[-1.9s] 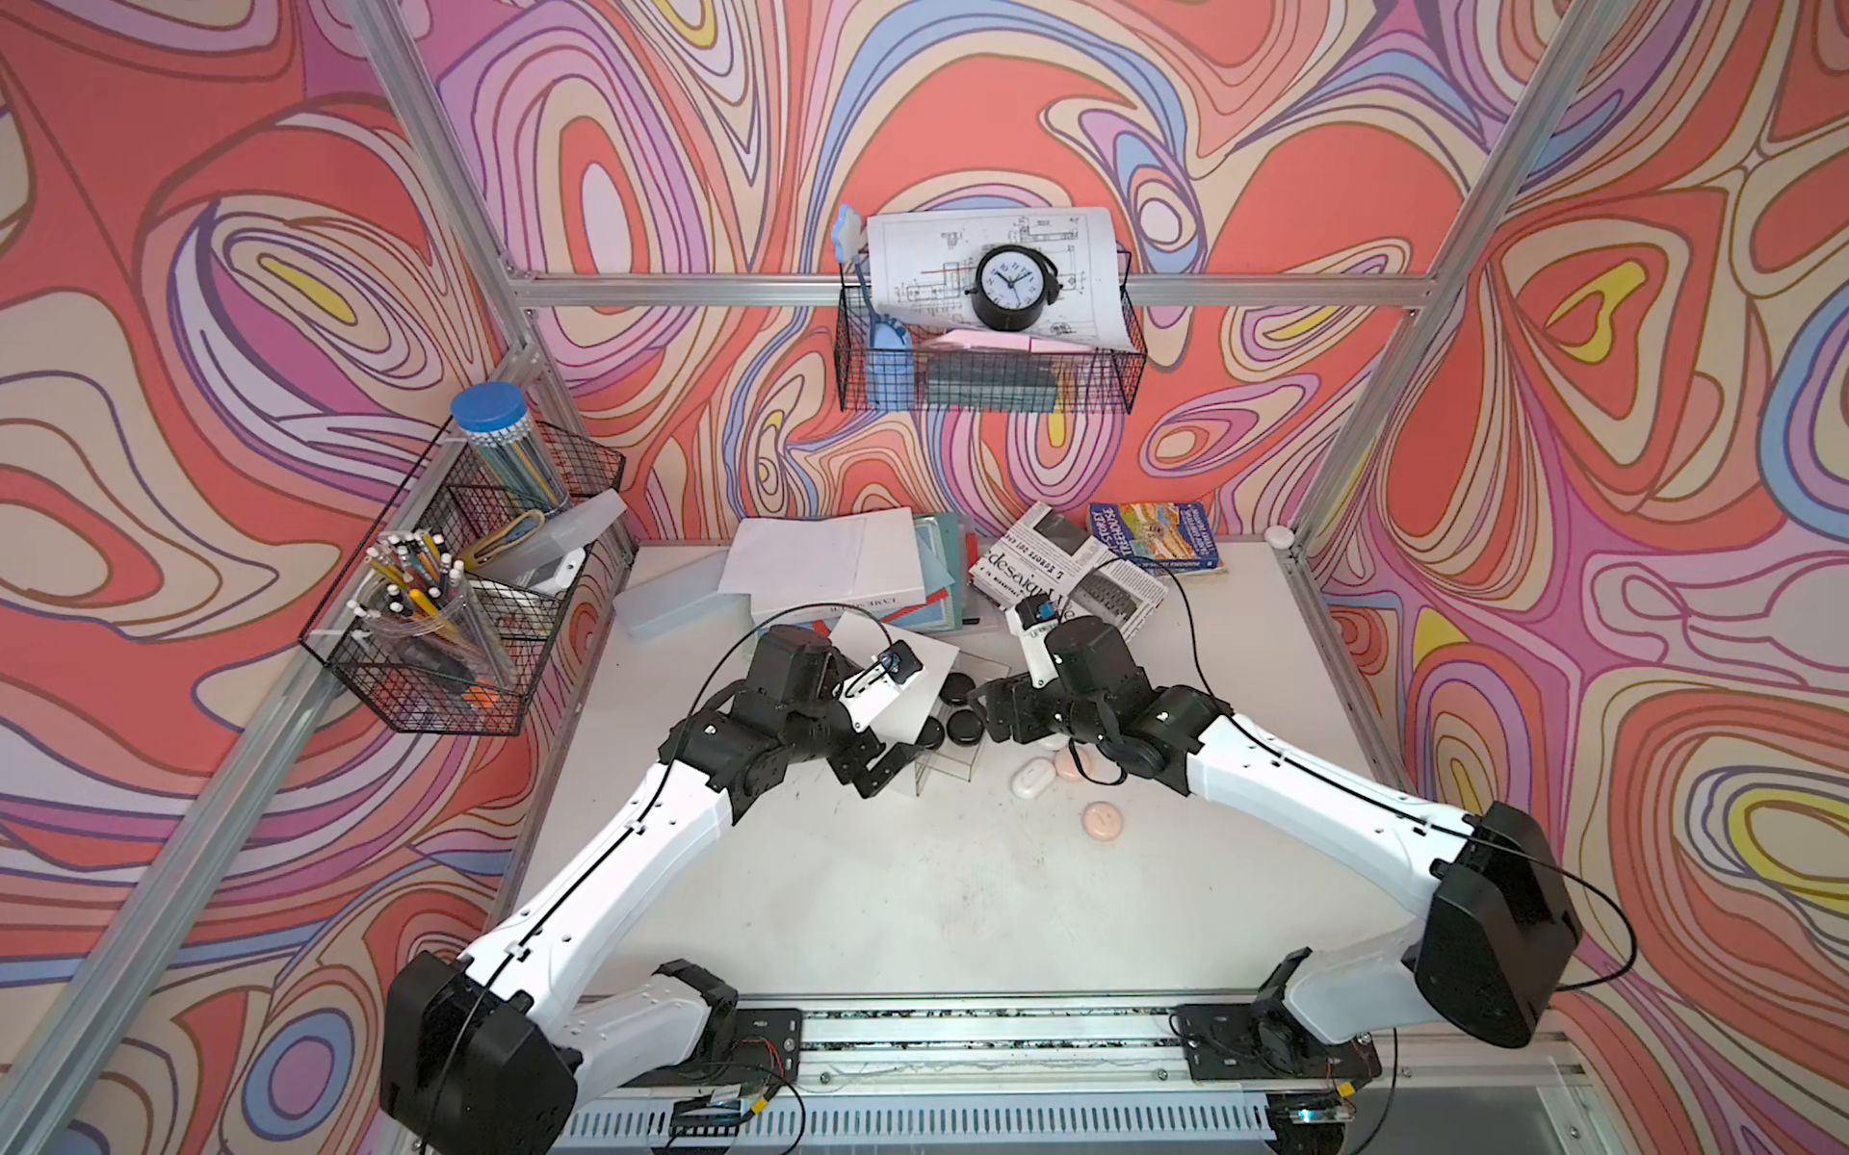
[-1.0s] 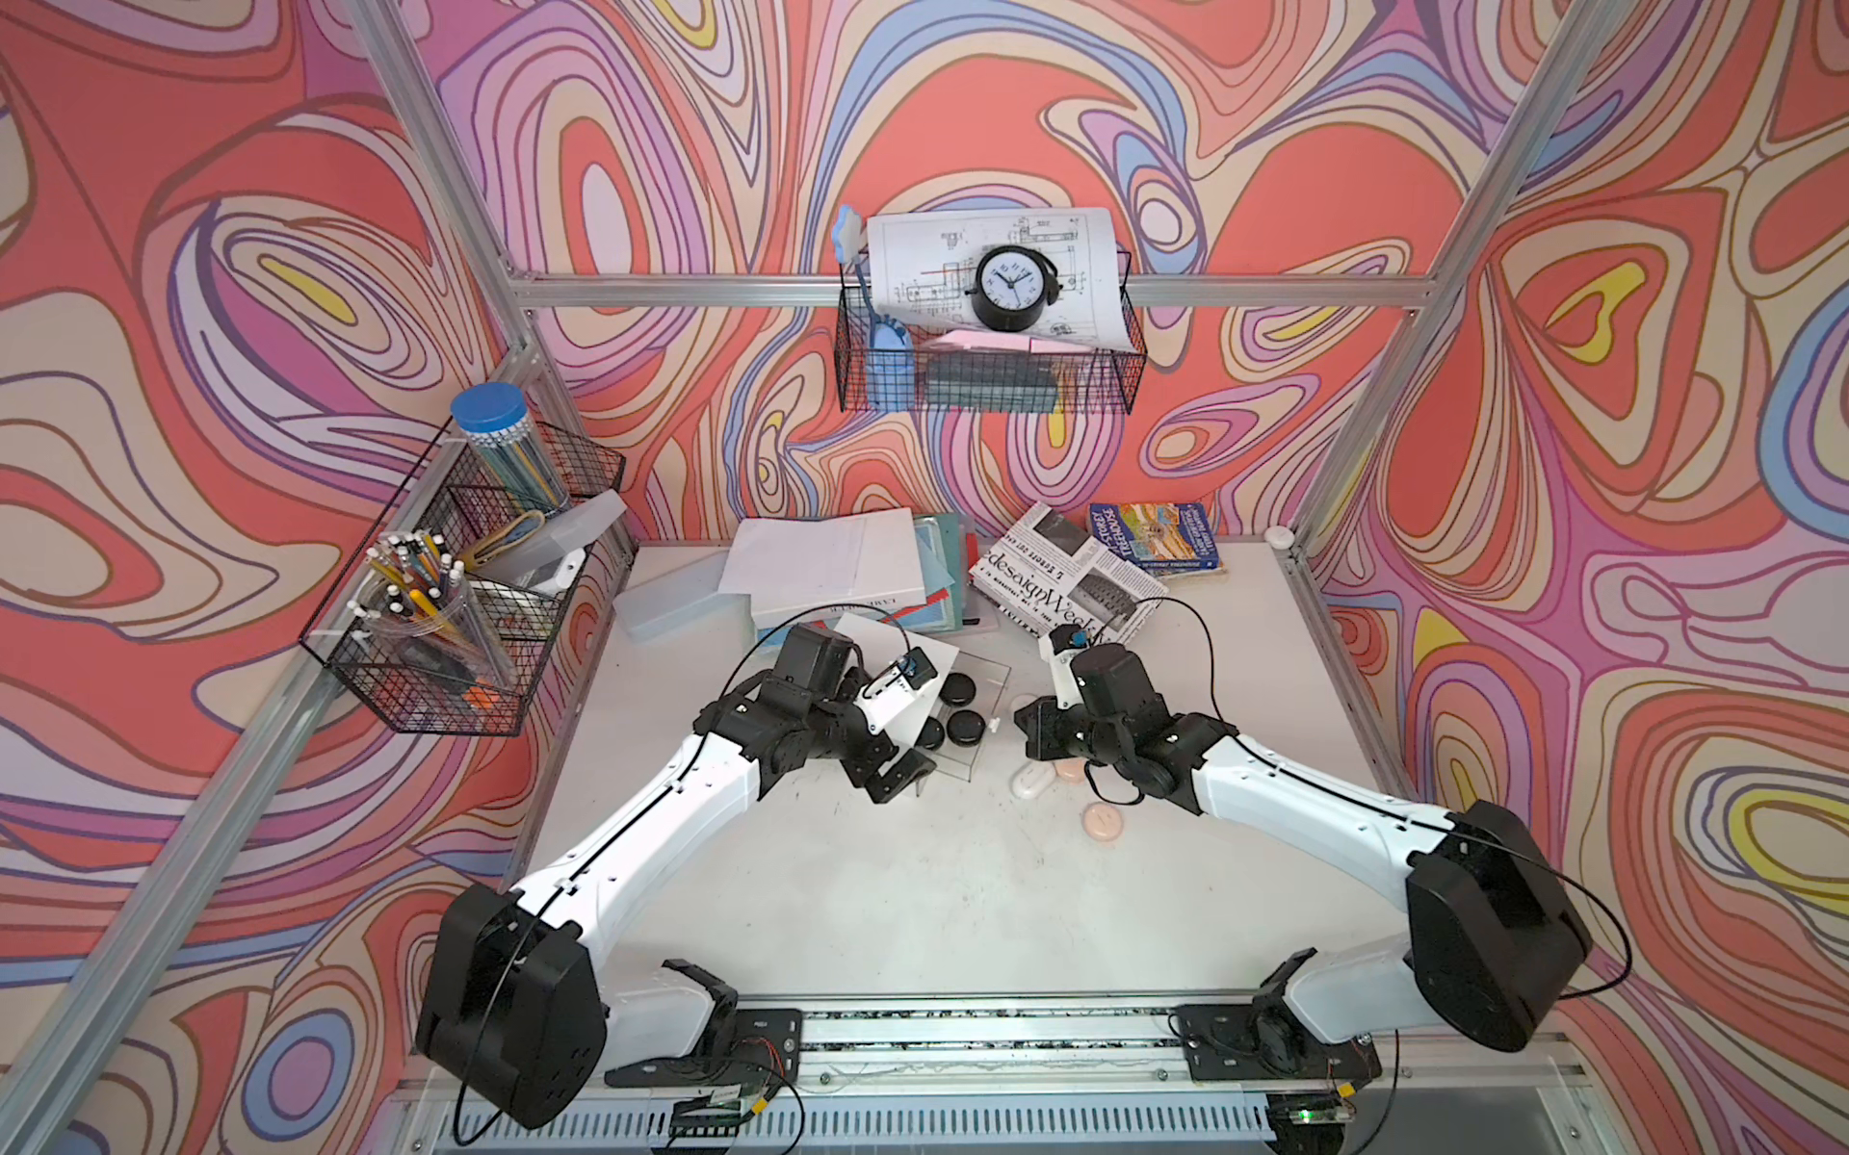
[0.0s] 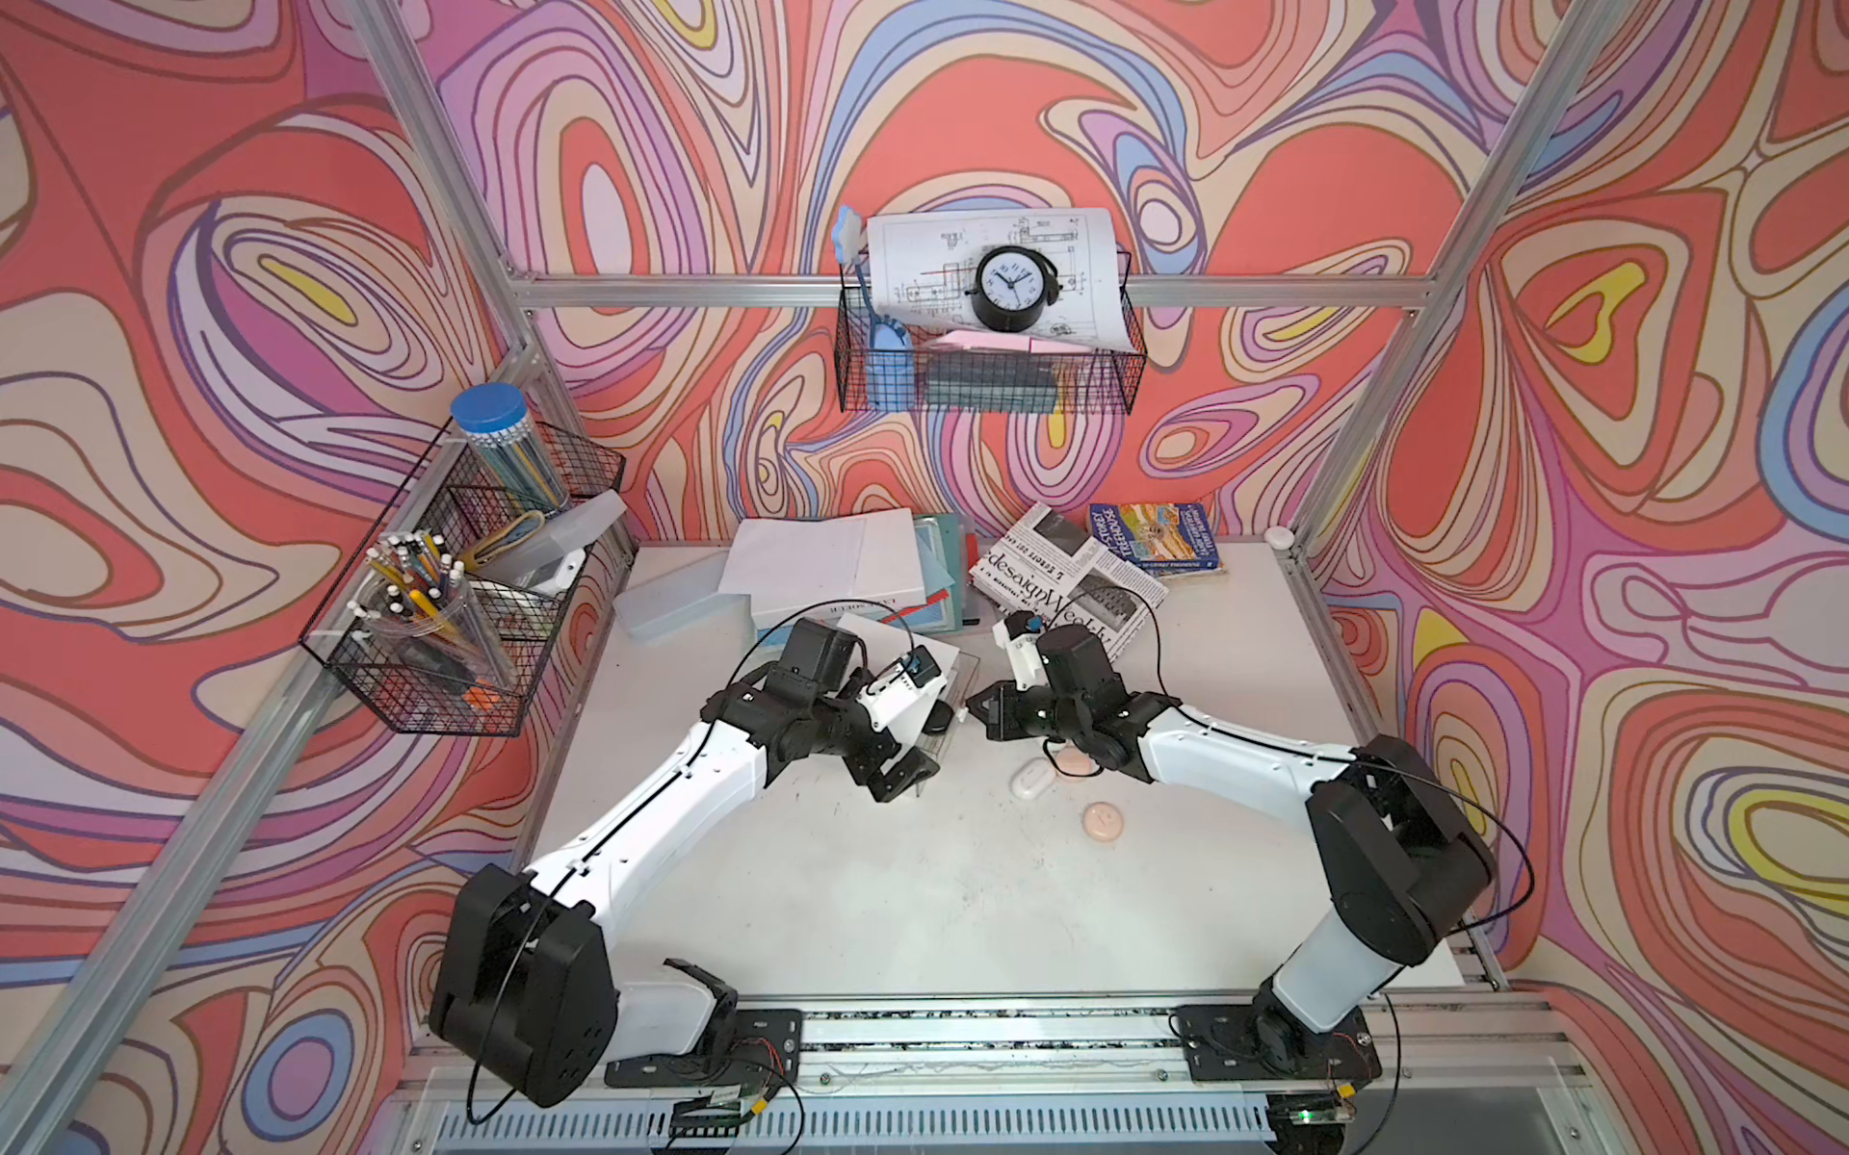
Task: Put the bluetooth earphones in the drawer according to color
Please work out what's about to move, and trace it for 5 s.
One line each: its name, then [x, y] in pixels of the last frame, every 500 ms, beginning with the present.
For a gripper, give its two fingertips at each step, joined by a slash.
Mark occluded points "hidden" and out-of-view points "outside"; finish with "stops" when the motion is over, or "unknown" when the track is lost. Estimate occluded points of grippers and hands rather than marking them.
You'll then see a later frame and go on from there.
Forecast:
left gripper: [939, 765]/[904, 719] [939, 766]/[905, 719] [941, 767]/[907, 719] [942, 766]/[907, 719] [933, 747]/[896, 703] [916, 726]/[886, 687] stops
right gripper: [965, 705]/[965, 699] [957, 701]/[957, 695] [950, 697]/[950, 691] [943, 696]/[943, 690] [946, 698]/[946, 692] [945, 715]/[948, 709] stops

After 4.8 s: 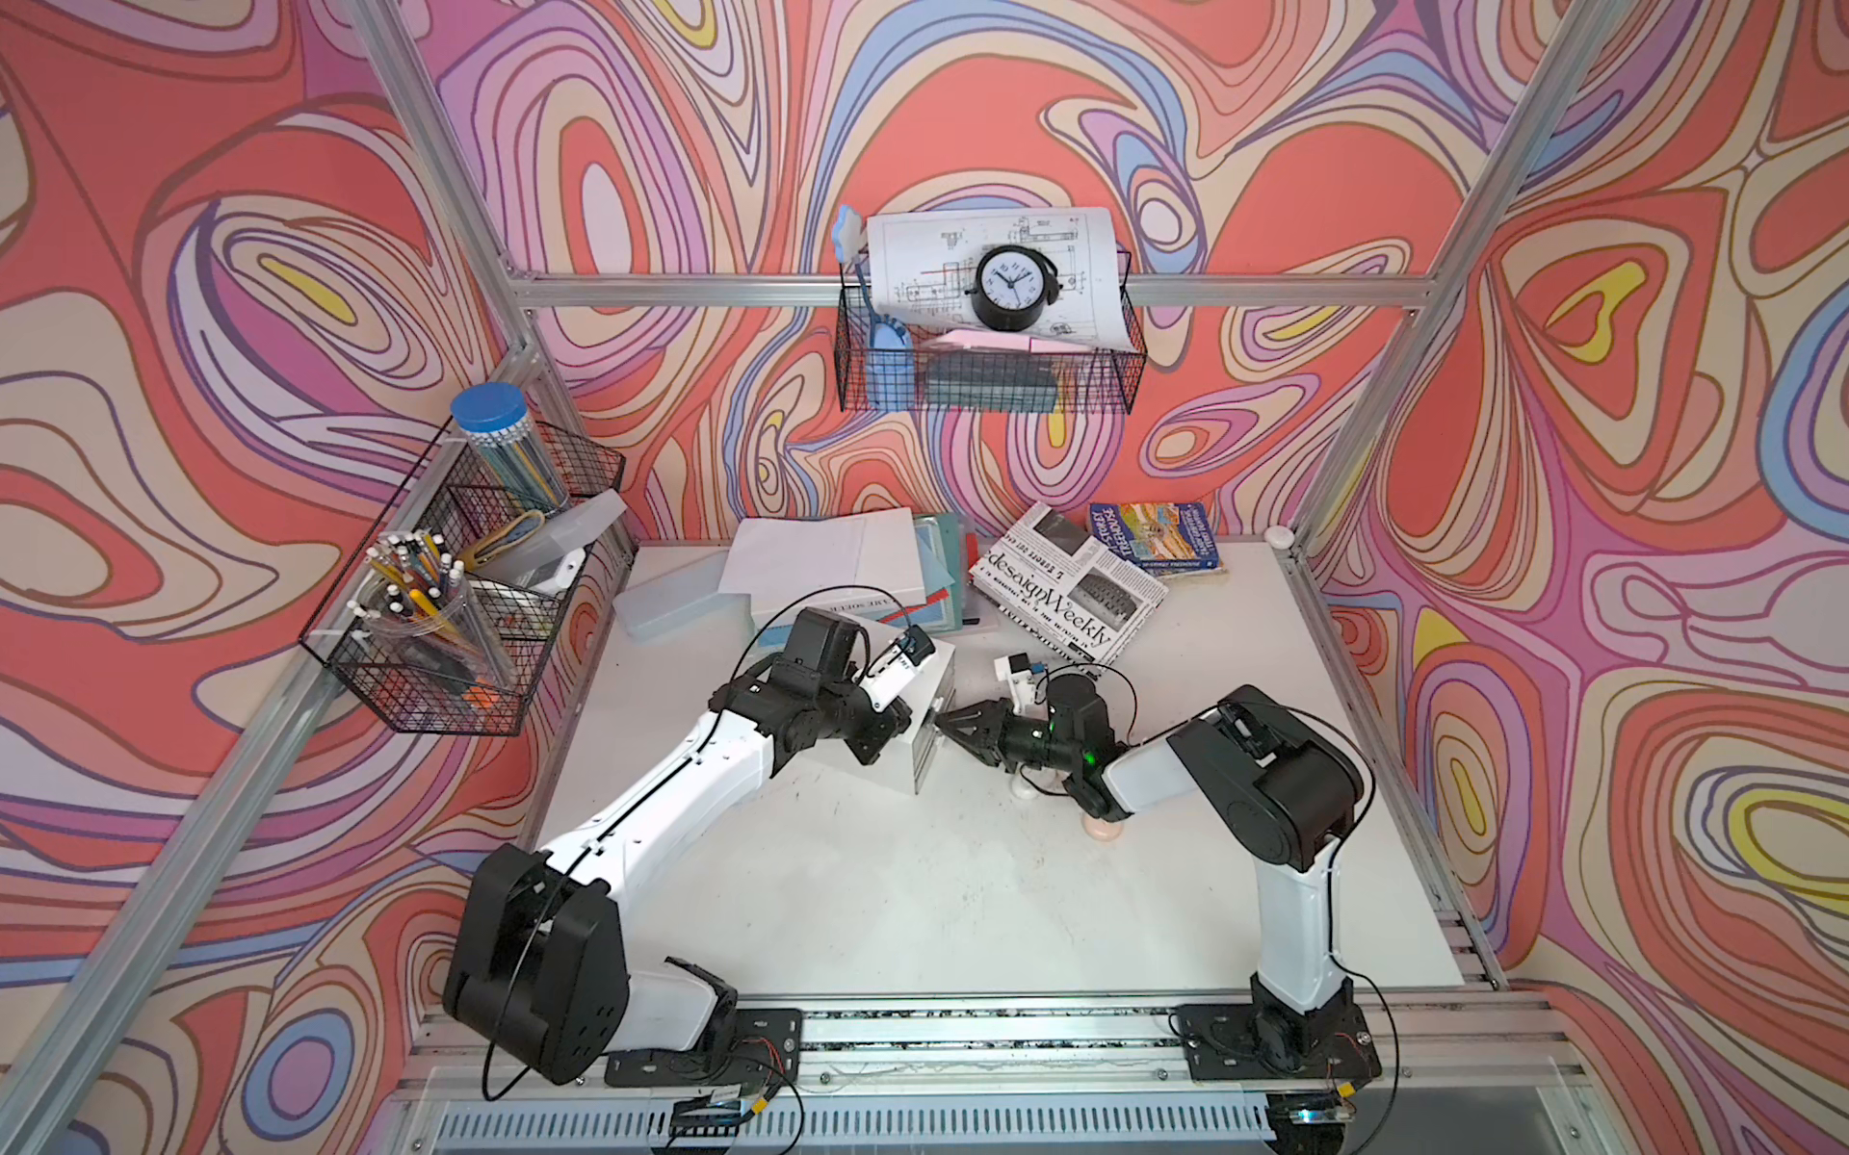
clear plastic drawer: [896, 716] [906, 718] [916, 720] [926, 722] [933, 724] stops
right gripper: [933, 725]/[936, 716] [946, 727]/[947, 719] [958, 729]/[959, 722] [969, 731]/[969, 725] [975, 733]/[975, 727] [981, 735]/[981, 729] [985, 736]/[986, 731] [990, 740]/[988, 725] [1009, 728]/[995, 703] [1031, 719]/[1013, 688] [1053, 737]/[1043, 703]

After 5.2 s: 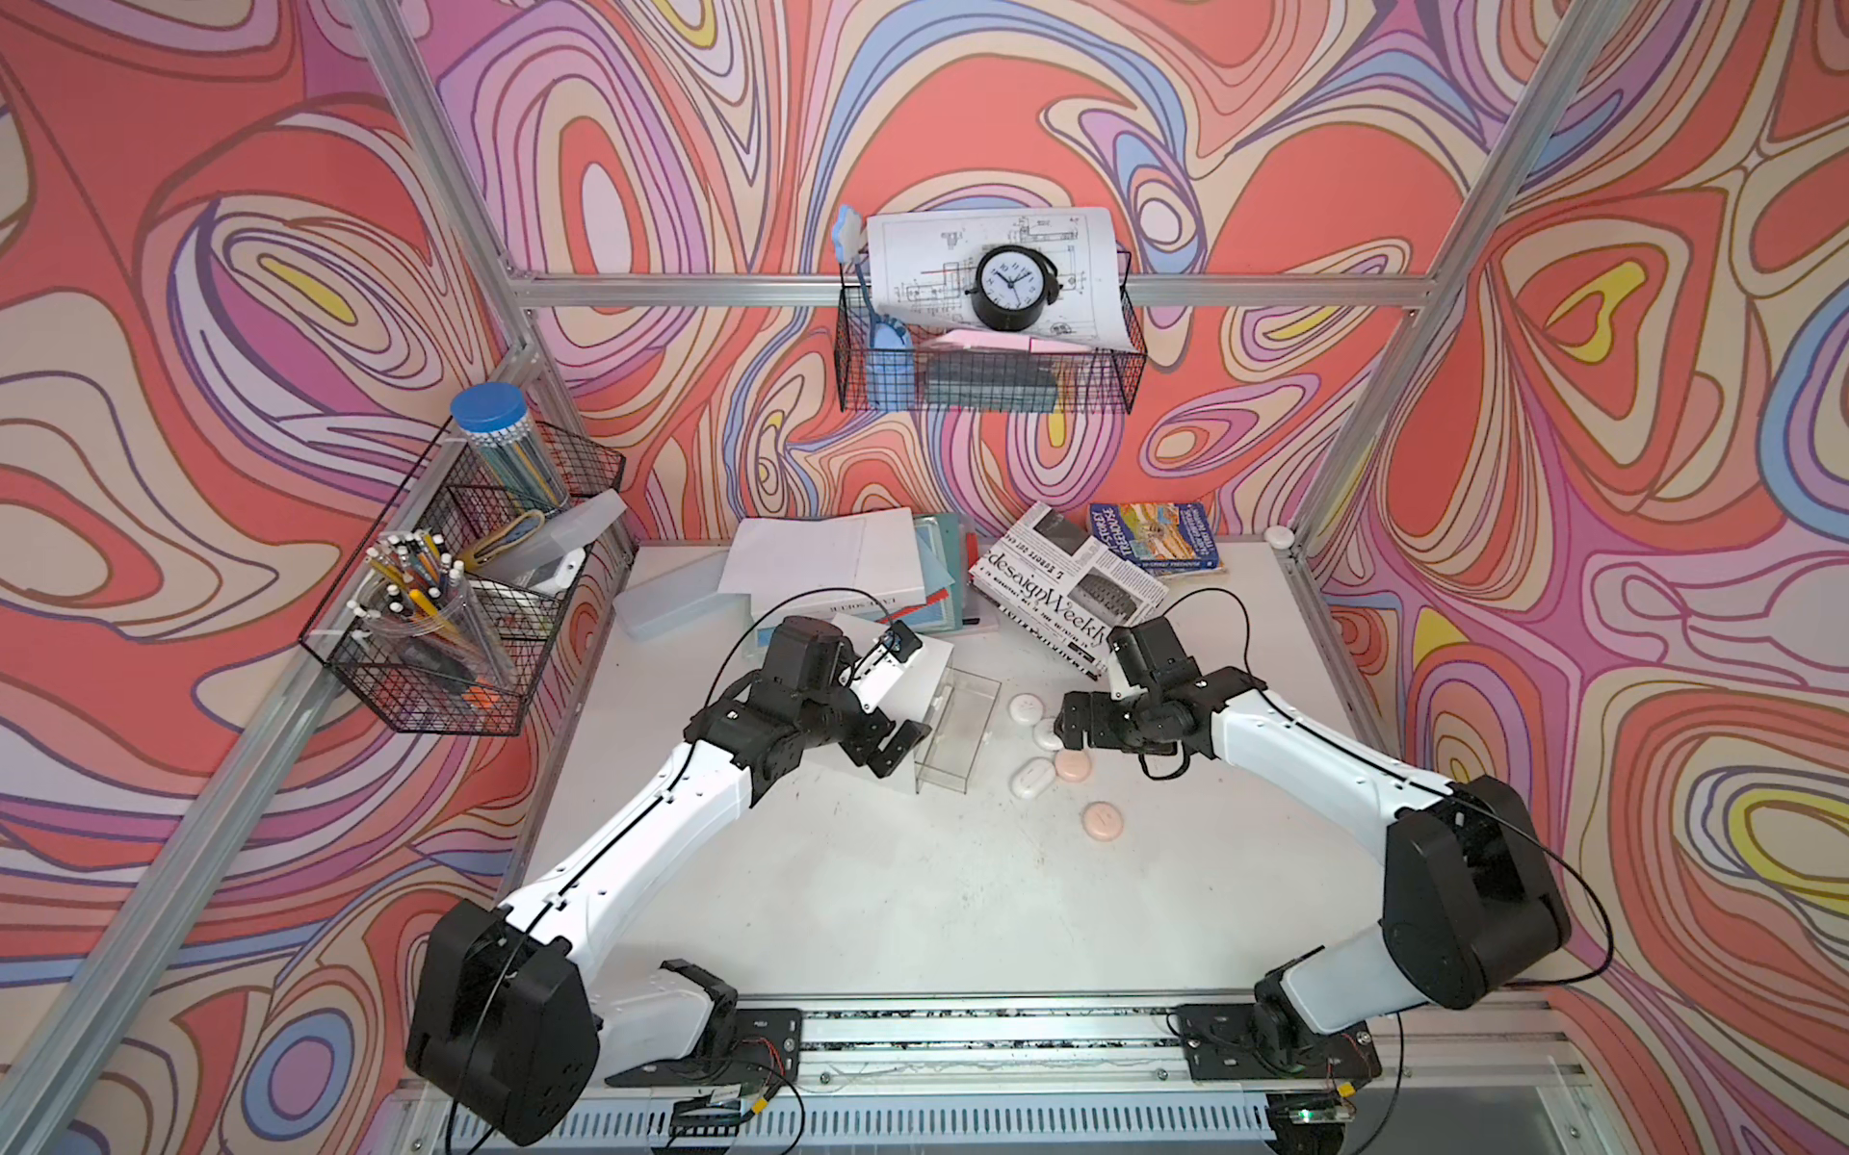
round pink earphone case: [1072, 762] [1072, 762] [1072, 762] [1072, 762] [1076, 762] [1078, 762] [1078, 759] [1081, 748] hidden [965, 716] [951, 719]
right gripper: [1063, 748]/[1057, 713] [1042, 744]/[1039, 710] [1034, 754]/[1036, 721] [1043, 768]/[1066, 739] [1052, 777]/[1083, 748] [1058, 779]/[1092, 754] [1061, 774]/[1093, 750] [1052, 756]/[1079, 730] [995, 724]/[1000, 698] [959, 728]/[959, 699] [945, 731]/[948, 702]

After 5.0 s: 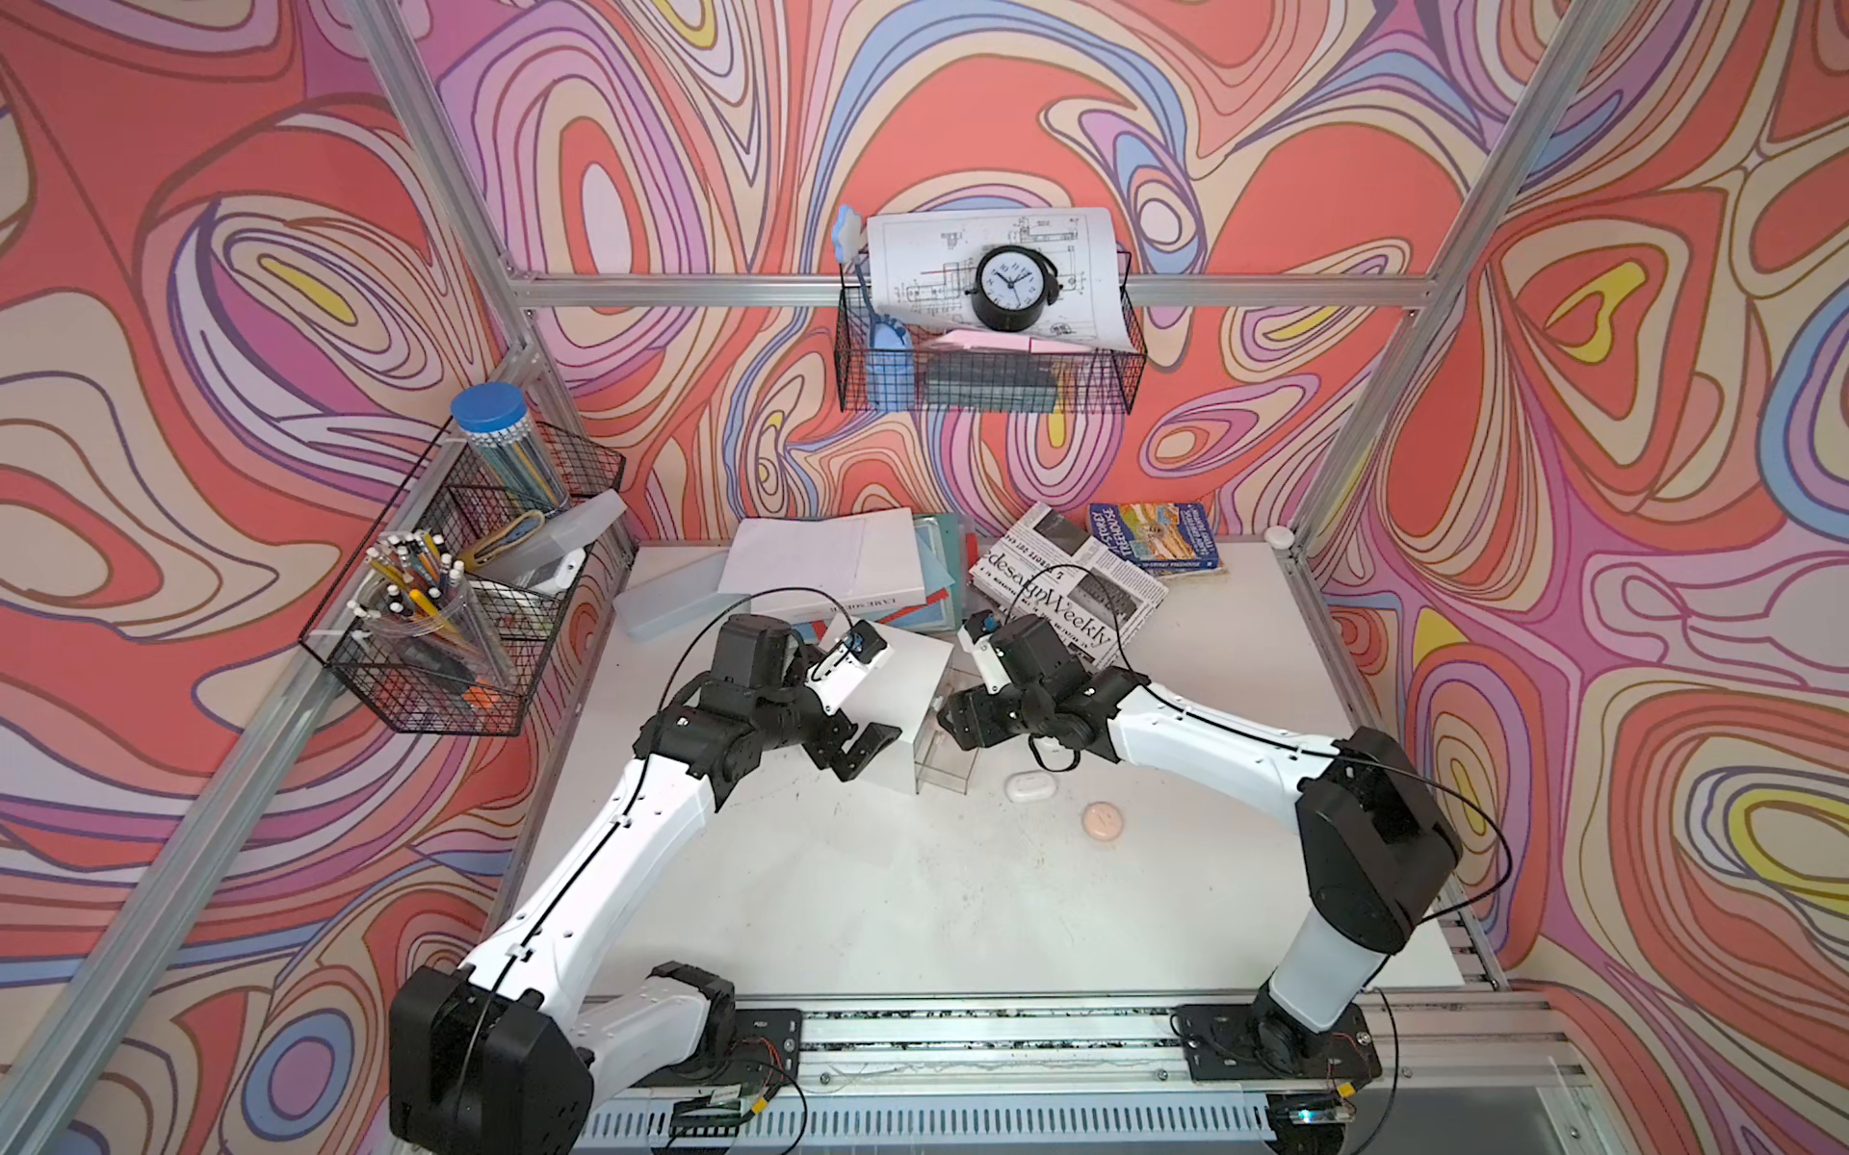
round pink earphone case: [1101, 820] [1101, 820] [1101, 820] [1101, 820] [1101, 820] [1103, 819] [1106, 817] [1095, 785] [1023, 699] [968, 703] [956, 707]
left gripper: [898, 731]/[858, 681] [898, 725]/[855, 679] [937, 751]/[898, 705] [972, 794]/[944, 745] [981, 814]/[960, 762] [982, 818]/[963, 766] [982, 820]/[965, 768] [982, 814]/[962, 762] [965, 765]/[933, 719] [950, 747]/[912, 704] [933, 745]/[896, 699]
right gripper: [945, 731]/[948, 702] [959, 742]/[953, 699] [1048, 744]/[1045, 701] [1078, 802]/[1103, 768] [1078, 828]/[1122, 807] [1080, 832]/[1127, 815] [1086, 826]/[1127, 811] [1075, 794]/[1112, 777] [1017, 713]/[1011, 687] [965, 717]/[960, 691] [953, 719]/[948, 693]

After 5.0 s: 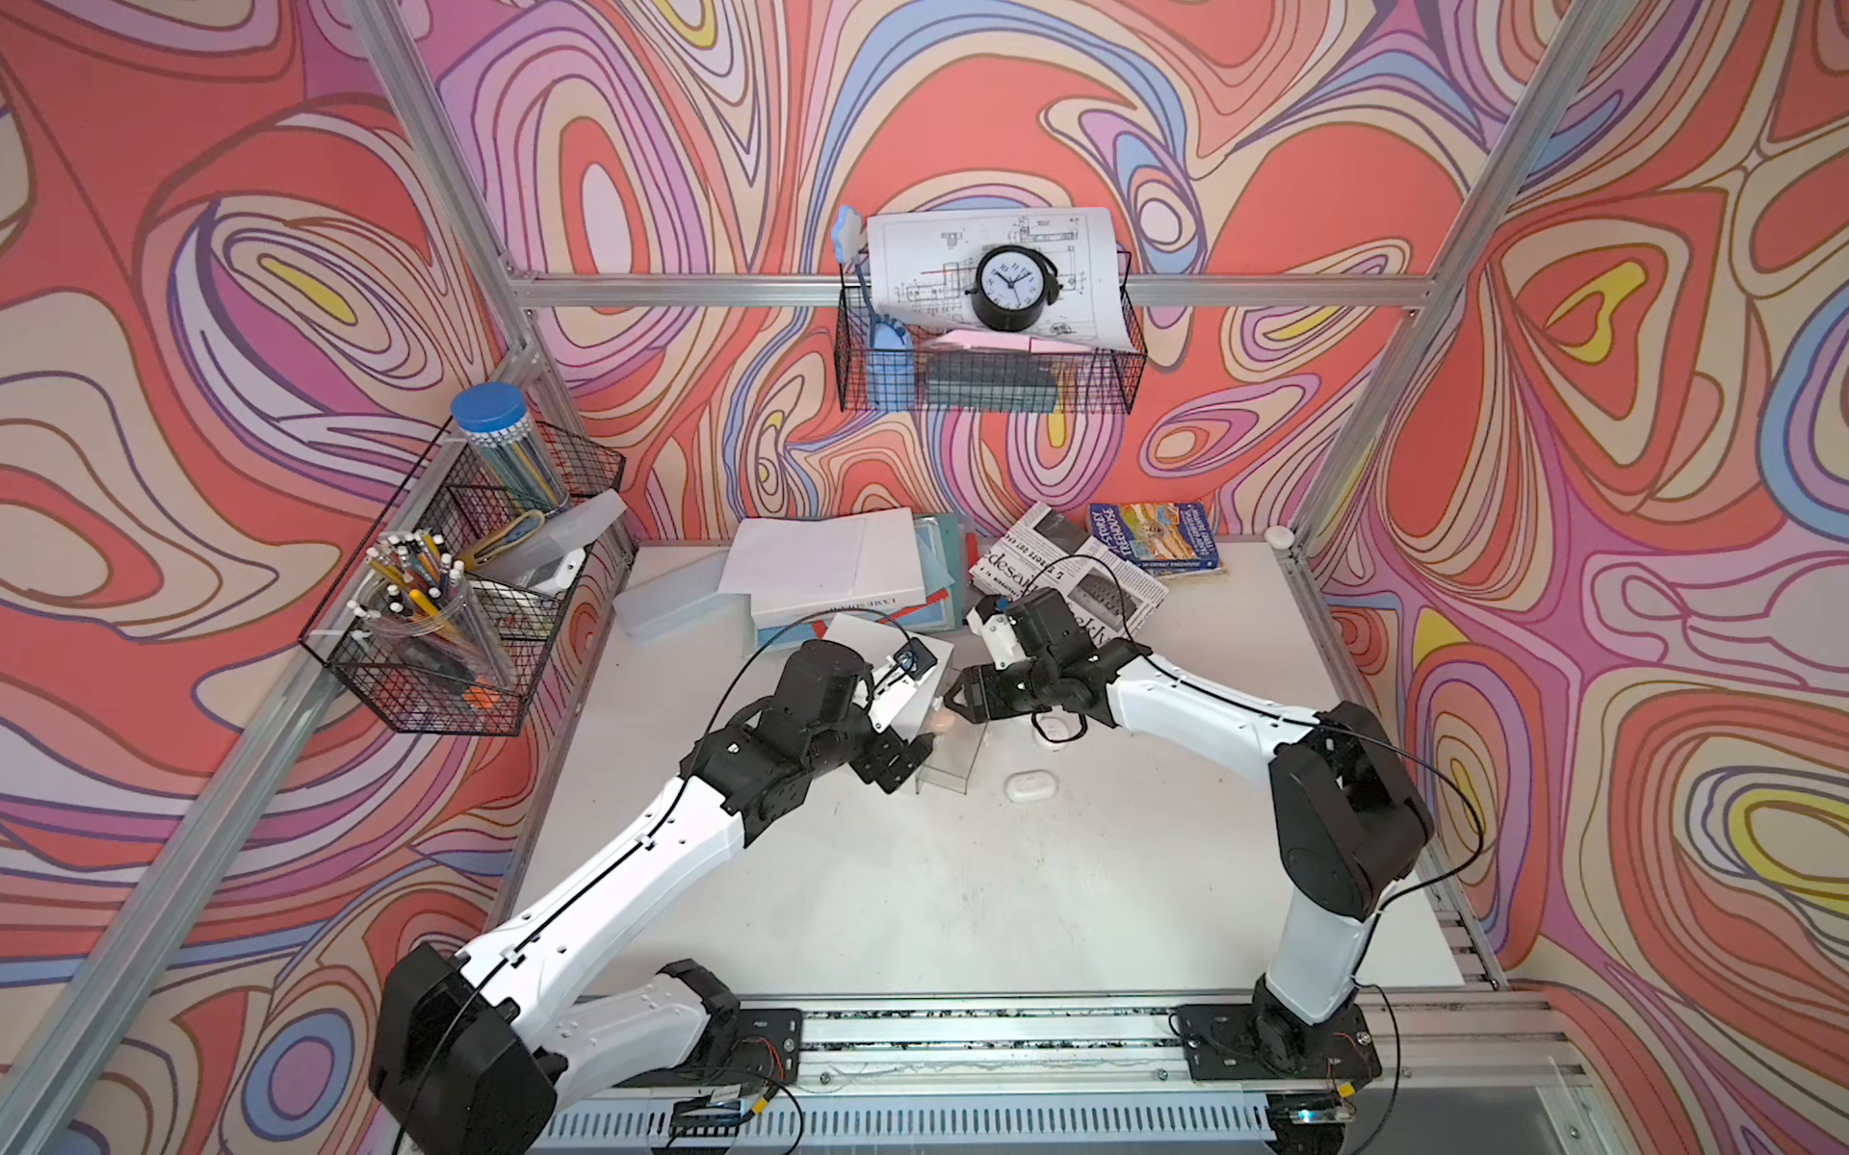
clear plastic drawer: [945, 728] [939, 731] [933, 728] [933, 728] [933, 728] [936, 725] [939, 720] [939, 719] [930, 717] [912, 711] [894, 706]
left gripper: [933, 745]/[896, 699] [913, 757]/[864, 728] [896, 777]/[844, 757] [899, 769]/[847, 752] [900, 761]/[848, 746] [898, 754]/[846, 740] [906, 751]/[851, 729] [926, 720]/[871, 688] [947, 713]/[903, 669] stops
right gripper: [953, 719]/[948, 693] [959, 722]/[933, 693] [962, 716]/[939, 684] [964, 703]/[942, 670] [965, 695]/[945, 660] [967, 698]/[947, 664] [978, 714]/[958, 682] [996, 725]/[992, 710] [979, 723]/[979, 714] [959, 713]/[959, 705] [940, 701]/[940, 695]

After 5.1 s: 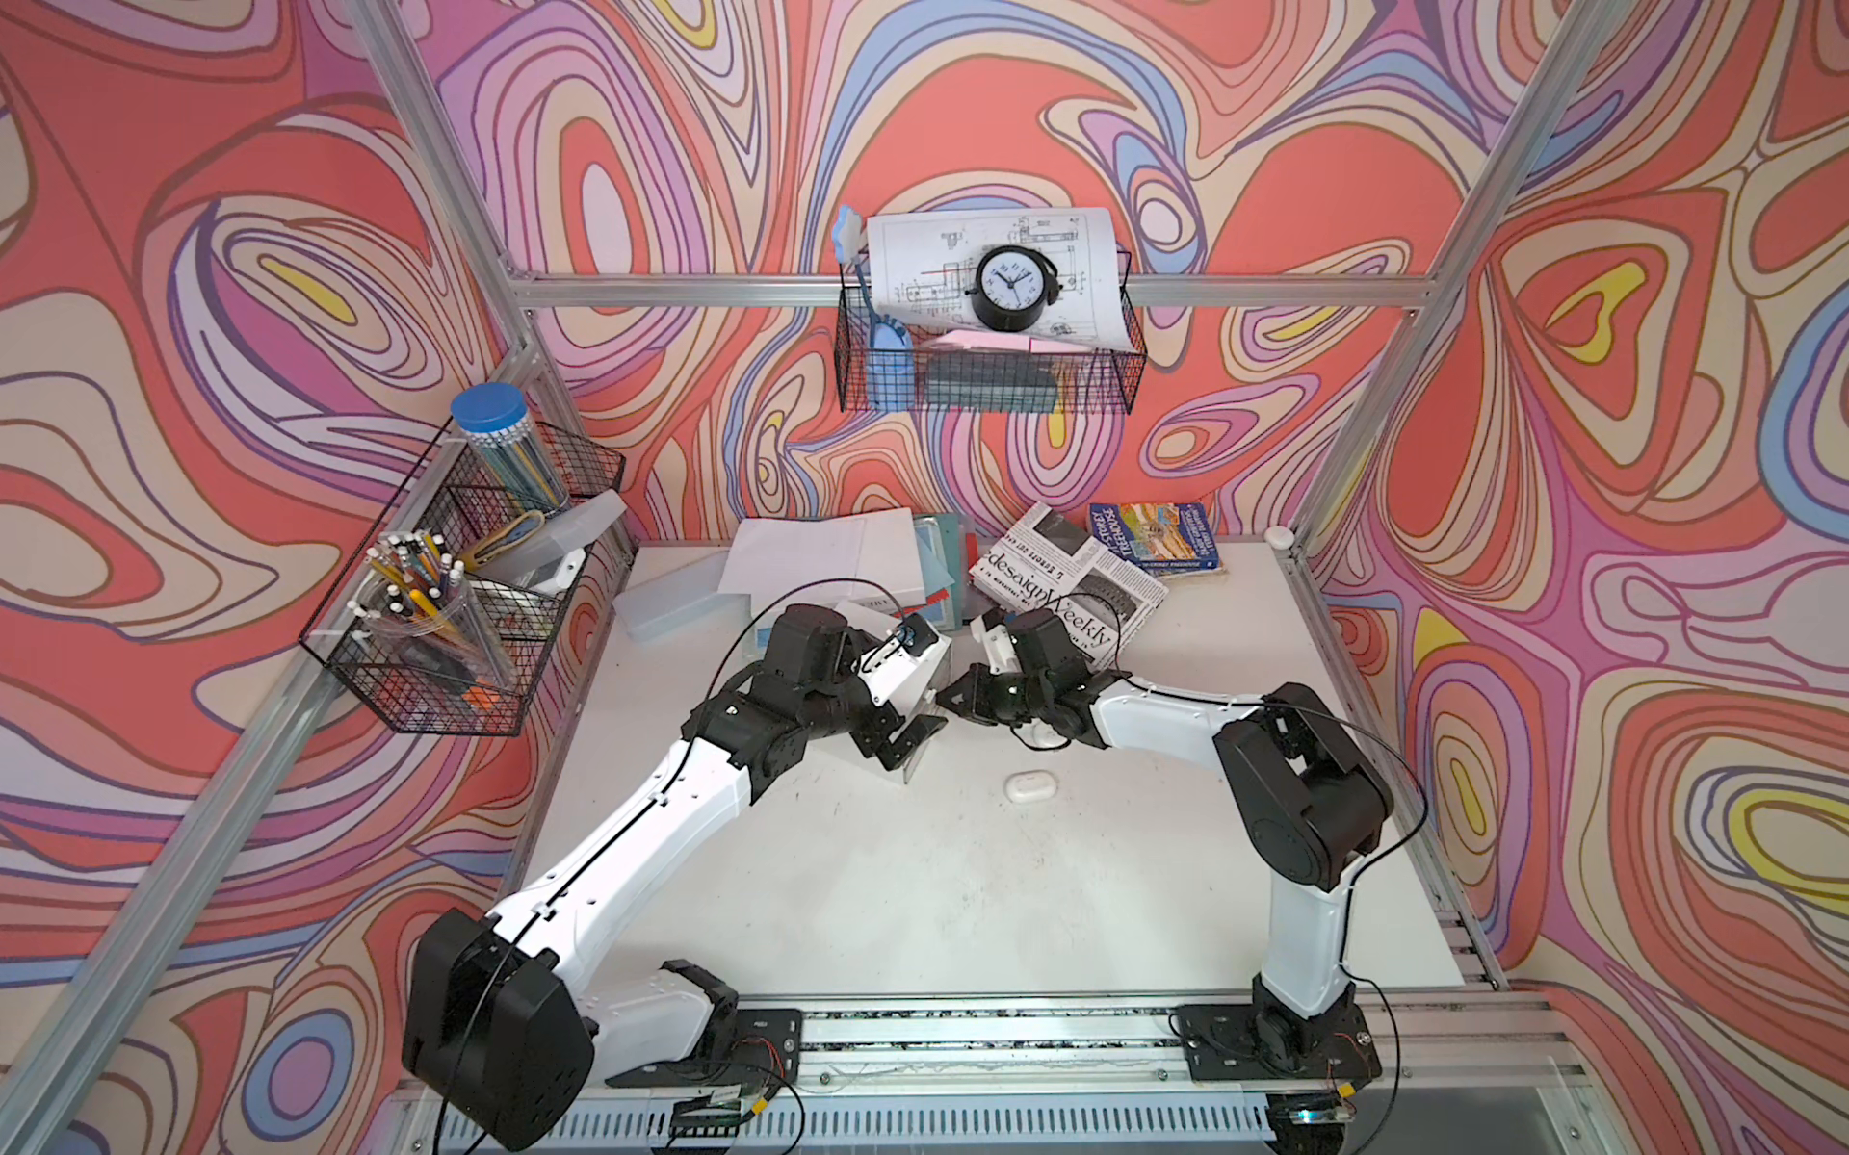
right gripper: [936, 699]/[936, 693] [939, 706]/[940, 701] [944, 719]/[946, 714] [938, 728]/[943, 718] [930, 731]/[937, 719] [927, 732]/[936, 721] [927, 735]/[934, 723] [926, 734]/[931, 725] [926, 731]/[929, 725] [939, 735]/[939, 729] [959, 745]/[959, 739]

